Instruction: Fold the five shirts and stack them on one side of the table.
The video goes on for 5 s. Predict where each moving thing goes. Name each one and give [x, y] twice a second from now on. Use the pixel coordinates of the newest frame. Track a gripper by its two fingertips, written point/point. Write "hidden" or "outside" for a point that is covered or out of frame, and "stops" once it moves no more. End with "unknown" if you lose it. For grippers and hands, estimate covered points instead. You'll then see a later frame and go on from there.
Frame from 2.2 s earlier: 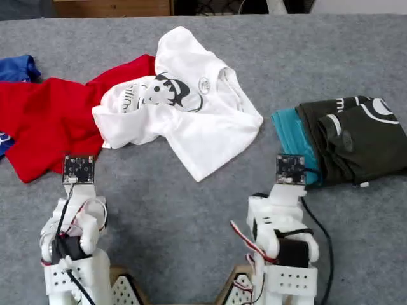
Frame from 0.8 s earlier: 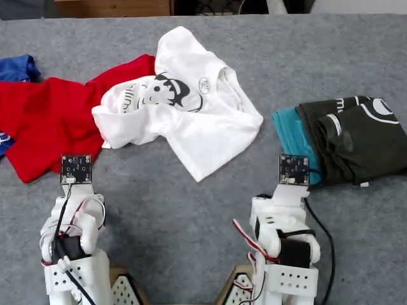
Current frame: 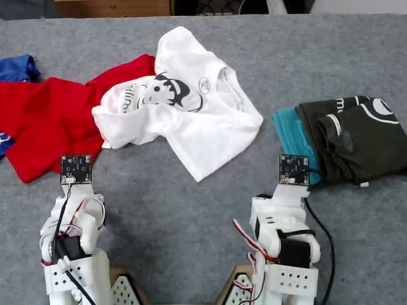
white printed T-shirt: [186, 109] [186, 109] [186, 109] [186, 109] [185, 109] [183, 110] [179, 112] [177, 114] [180, 122] [184, 140] [183, 155]
left gripper: [83, 203]/[88, 203] [75, 176]/[83, 175] [67, 150]/[77, 147] [75, 125]/[90, 120] [85, 121]/[95, 118] [82, 131]/[87, 129] [73, 146]/[78, 144] [69, 159]/[74, 157] [71, 169]/[76, 167] [74, 184]/[79, 182] [72, 186]/[79, 185]
right gripper: [277, 205]/[282, 206] [273, 205]/[278, 205] [269, 204]/[274, 204] [260, 204]/[265, 203] [259, 192]/[266, 190] [249, 152]/[260, 149] [230, 109]/[245, 106] [223, 110]/[235, 108] [233, 124]/[238, 122] [244, 148]/[249, 145] [254, 160]/[261, 157]

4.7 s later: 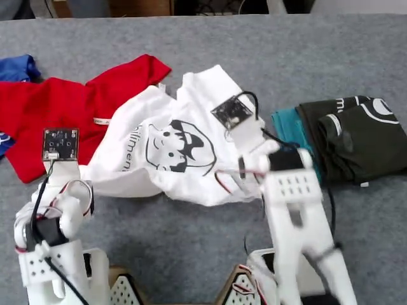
white printed T-shirt: [184, 149] [183, 159] [181, 168] stops
red T-shirt: [69, 114] [69, 114] [69, 114] [69, 114] [70, 115] [71, 116] [69, 116] [57, 119] [29, 126] [24, 125] [22, 125]
left gripper: [75, 189]/[80, 189] [70, 184]/[79, 183] [65, 179]/[78, 178] [65, 137]/[80, 135] [48, 127]/[58, 124] [23, 121]/[36, 115] [39, 124]/[52, 118] [22, 124]/[28, 121] outside outside outside
right gripper: [250, 158]/[255, 156] [257, 161]/[265, 158] [263, 165]/[274, 160] [262, 141]/[275, 137] [264, 134]/[278, 132] stops

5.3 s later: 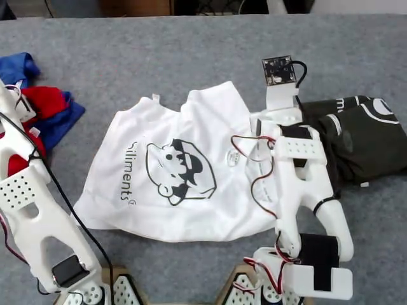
white printed T-shirt: [181, 170] [181, 170] [181, 170] [181, 170] [181, 170] [181, 170] [182, 170] [182, 170] [182, 170] [176, 173] [170, 176]
red T-shirt: [20, 125] [15, 129] [9, 132] [6, 131] [6, 126] [6, 121] stops
royal blue T-shirt: [28, 106] [25, 108] [22, 110] stops
left gripper: [15, 128]/[25, 122] [24, 121]/[36, 116] [34, 114]/[48, 109] [48, 125]/[62, 121] [63, 147]/[78, 145] [79, 169]/[94, 168] [81, 173]/[87, 173] [69, 140]/[83, 139] [108, 149]/[118, 149] [91, 163]/[99, 163] [74, 178]/[79, 177]
right gripper: [265, 137]/[278, 135] [261, 130]/[274, 128] [257, 123]/[270, 120] [253, 122]/[264, 119] [249, 124]/[258, 122] [245, 127]/[251, 125] [259, 122]/[265, 121] [263, 121]/[268, 119] [263, 121]/[268, 119] [259, 127]/[264, 126] [254, 134]/[259, 133]

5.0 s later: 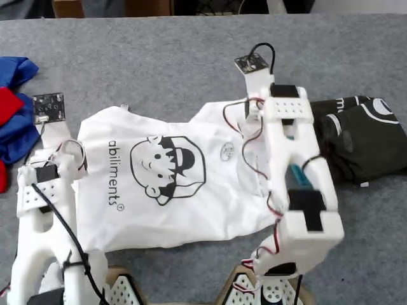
white printed T-shirt: [170, 176] [170, 176] [170, 176] [170, 176] [170, 176] [169, 176] [167, 174] [164, 173] stops
left gripper: [74, 178]/[79, 177] [74, 143]/[88, 140] [81, 152]/[87, 152] [73, 167]/[83, 166] [75, 144]/[88, 143] [79, 127]/[93, 126] [77, 131]/[86, 131] [72, 132]/[78, 132] [63, 130]/[68, 128] [57, 130]/[62, 128] [57, 130]/[63, 128]
right gripper: [254, 134]/[259, 133] [255, 135]/[260, 134] [255, 135]/[260, 134] [257, 136]/[267, 133] [262, 134]/[274, 131] [266, 132]/[278, 129] [263, 129]/[271, 128] [257, 129]/[264, 127] [247, 130]/[256, 127] [248, 130]/[253, 128] [261, 139]/[267, 137]

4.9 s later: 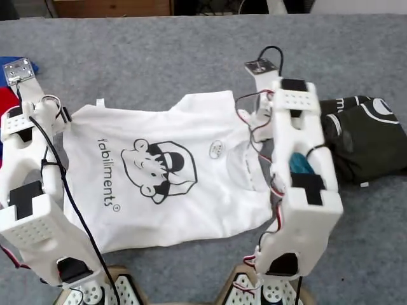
white printed T-shirt: [163, 172] [167, 175] [167, 175] [168, 178] stops
left gripper: [57, 130]/[62, 128] [57, 130]/[64, 127] [64, 137]/[78, 132] [75, 154]/[81, 152] [70, 160]/[85, 157] [71, 152]/[86, 146] [73, 143]/[88, 135] [82, 155]/[91, 149] [81, 168]/[88, 164] [65, 161]/[77, 155] [68, 146]/[82, 137]
right gripper: [259, 139]/[264, 137] [269, 141]/[278, 138] [245, 136]/[258, 132] [256, 149]/[261, 147] [258, 145]/[268, 140] [259, 140]/[269, 136] [260, 135]/[270, 131] stops

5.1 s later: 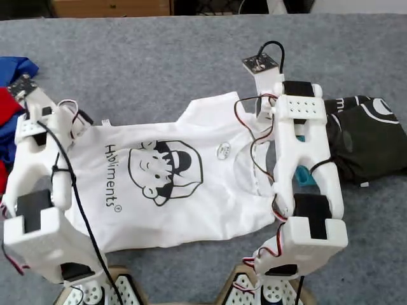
left gripper: [69, 143]/[83, 133] [82, 147]/[87, 143] [72, 137]/[80, 132] [61, 127]/[72, 120] [54, 127]/[65, 120] [49, 130]/[60, 122] stops
right gripper: [260, 133]/[270, 129] [260, 133]/[270, 129] [260, 125]/[271, 121] [261, 117]/[273, 113] [247, 104]/[259, 100] [232, 94]/[244, 90] [226, 101]/[237, 97] [218, 106]/[226, 103] [221, 104]/[226, 102] [223, 102]/[228, 101] [231, 100]/[236, 99]

